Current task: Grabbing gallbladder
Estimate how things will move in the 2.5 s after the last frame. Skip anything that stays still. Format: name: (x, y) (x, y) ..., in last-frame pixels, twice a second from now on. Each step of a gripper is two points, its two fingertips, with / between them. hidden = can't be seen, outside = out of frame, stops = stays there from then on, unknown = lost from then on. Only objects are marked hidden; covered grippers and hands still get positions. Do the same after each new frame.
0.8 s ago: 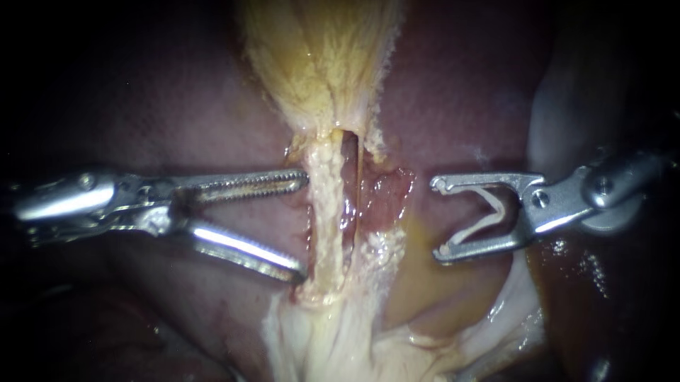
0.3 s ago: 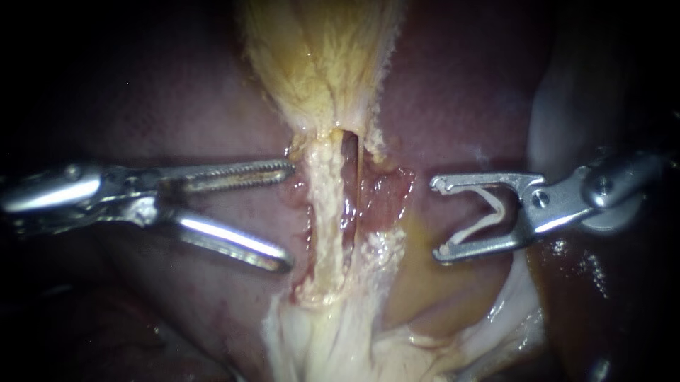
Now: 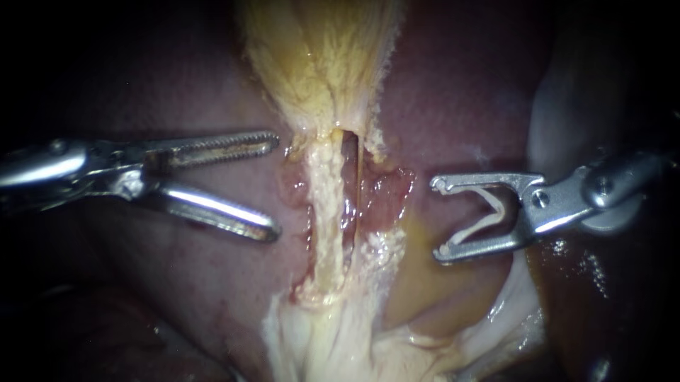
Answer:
left gripper: (278, 140)/(277, 235) (305, 116)/(309, 197) (314, 130)/(315, 174) (314, 139)/(312, 153) (282, 126)/(281, 138) (259, 124)/(257, 136)

